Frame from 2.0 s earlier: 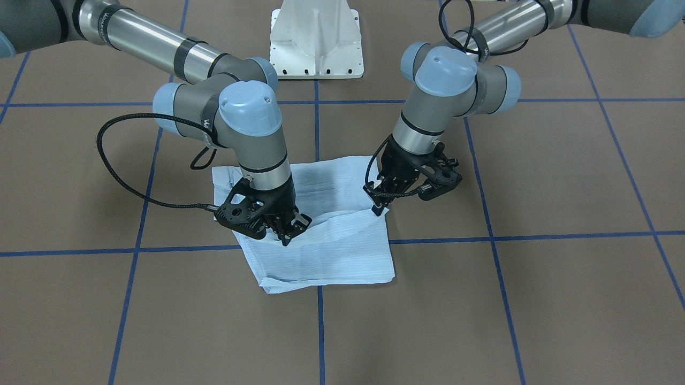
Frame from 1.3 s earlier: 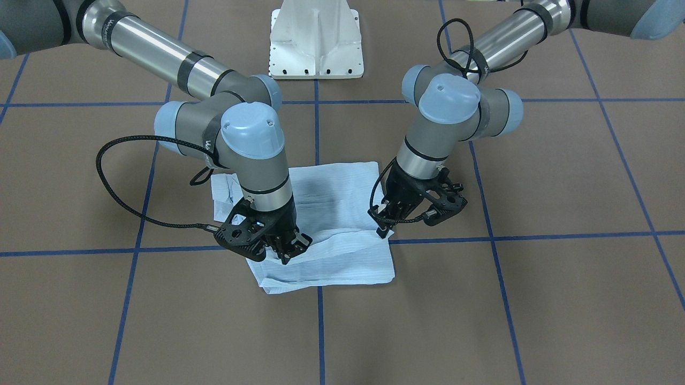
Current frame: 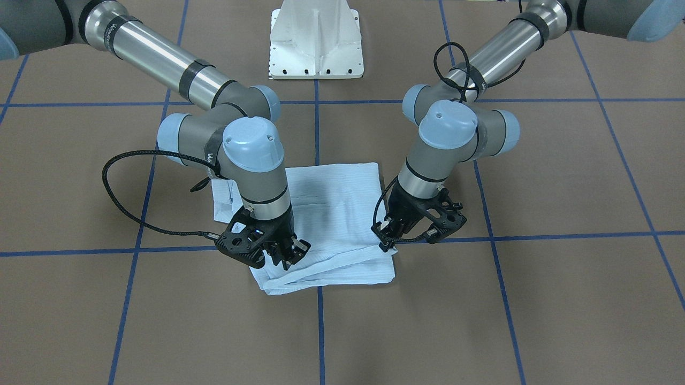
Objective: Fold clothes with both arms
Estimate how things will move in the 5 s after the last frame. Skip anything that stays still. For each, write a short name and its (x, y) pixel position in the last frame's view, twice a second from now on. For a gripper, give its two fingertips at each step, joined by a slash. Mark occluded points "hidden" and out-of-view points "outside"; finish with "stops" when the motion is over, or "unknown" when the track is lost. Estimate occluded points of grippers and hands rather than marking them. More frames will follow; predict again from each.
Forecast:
robot's left gripper: (386, 249)/(383, 250) (399, 245)/(378, 256) (433, 254)/(410, 269) (468, 258)/(445, 272) (476, 259)/(453, 273) (476, 259)/(453, 273) (488, 260)/(462, 273) (573, 262)/(536, 269) outside/(653, 238) outside outside
robot's right gripper: (285, 267)/(280, 265) (301, 270)/(269, 256) (321, 251)/(284, 242) (328, 240)/(289, 241) (335, 257)/(296, 259) (324, 280)/(283, 282) (268, 310)/(221, 315) (151, 318)/(96, 325) (15, 287)/outside outside outside

